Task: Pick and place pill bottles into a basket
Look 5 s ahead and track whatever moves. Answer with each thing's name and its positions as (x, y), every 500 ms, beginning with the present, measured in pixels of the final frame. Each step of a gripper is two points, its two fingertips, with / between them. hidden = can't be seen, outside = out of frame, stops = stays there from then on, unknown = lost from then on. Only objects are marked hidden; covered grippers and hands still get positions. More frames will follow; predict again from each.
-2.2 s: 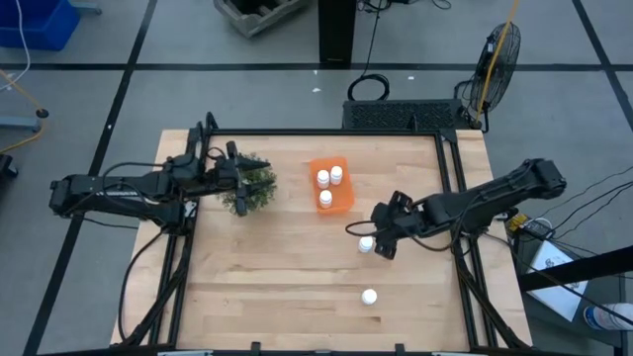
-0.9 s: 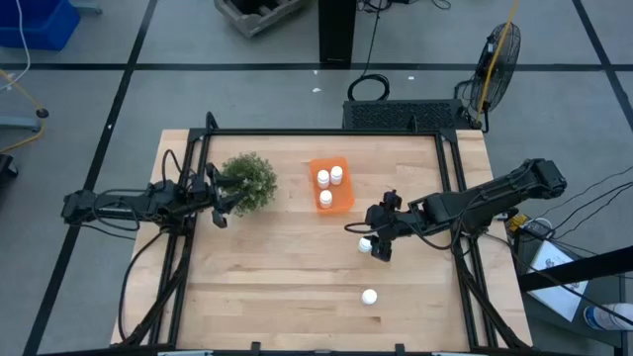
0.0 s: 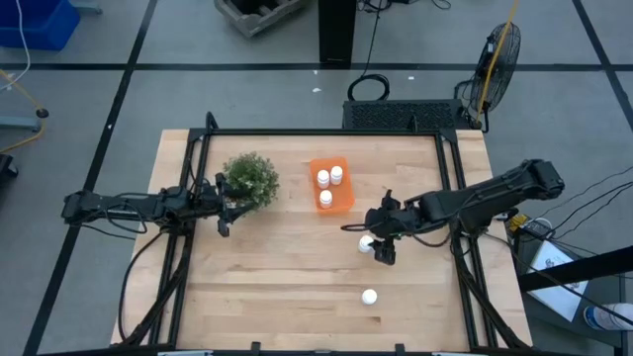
white pill bottle: (365, 244) (365, 244) (365, 244) (364, 244) (356, 240) (344, 203) (340, 180) (340, 183) (340, 187) stops
robot's right gripper: (367, 242)/(370, 226) (364, 248)/(366, 232) (361, 250)/(363, 235) (362, 250)/(365, 235) (358, 243)/(359, 235) (343, 204)/(344, 194) (343, 175)/(344, 167) (340, 185)/(341, 177) (338, 187)/(339, 180) (334, 190)/(338, 174) (336, 194)/(339, 177)

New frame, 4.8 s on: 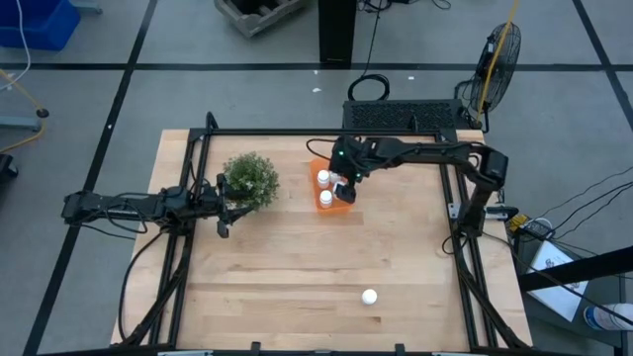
robot's right gripper: (334, 190)/(338, 173) (349, 229)/(349, 210) (375, 291)/(373, 271) (377, 297)/(373, 277) (371, 302)/(366, 283) (371, 292)/(369, 273) (368, 298)/(365, 278) (373, 303)/(370, 284) (370, 299)/(367, 280) (363, 299)/(360, 280) (360, 299)/(356, 280)

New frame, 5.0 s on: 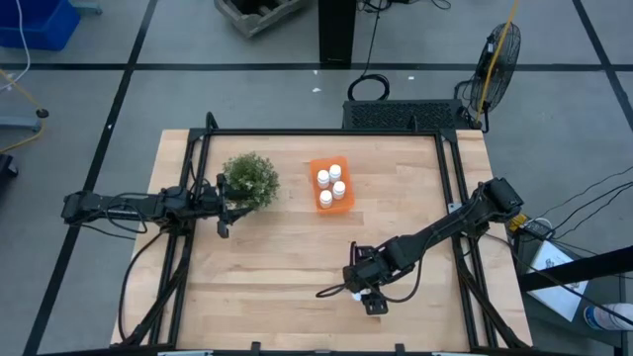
white pill bottle: (359, 293) (358, 292) (358, 291) (357, 291) (348, 230) (341, 184) (343, 195) (344, 201) (343, 203) (342, 205) (341, 210)
robot's right gripper: (360, 299)/(356, 280) (360, 299)/(356, 280) (358, 301)/(354, 282) (357, 293)/(355, 283) (344, 265)/(342, 255) (346, 175)/(348, 166) (344, 193)/(345, 184) (345, 203)/(345, 195) (343, 206)/(343, 198) (342, 207)/(342, 199) (339, 216)/(341, 198)

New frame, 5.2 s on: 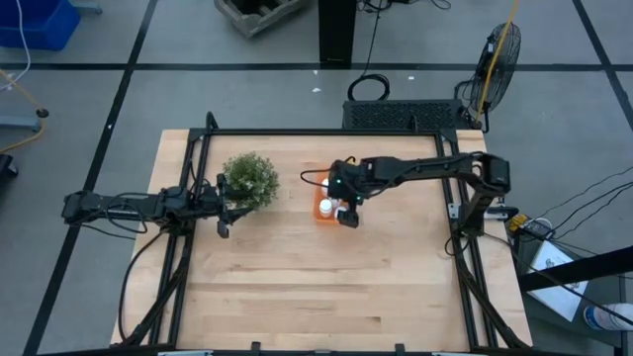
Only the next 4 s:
robot's right gripper: (336, 216)/(338, 196) (353, 206)/(353, 184) (405, 200)/(404, 178) (404, 199)/(405, 178) (396, 204)/(399, 184) stops

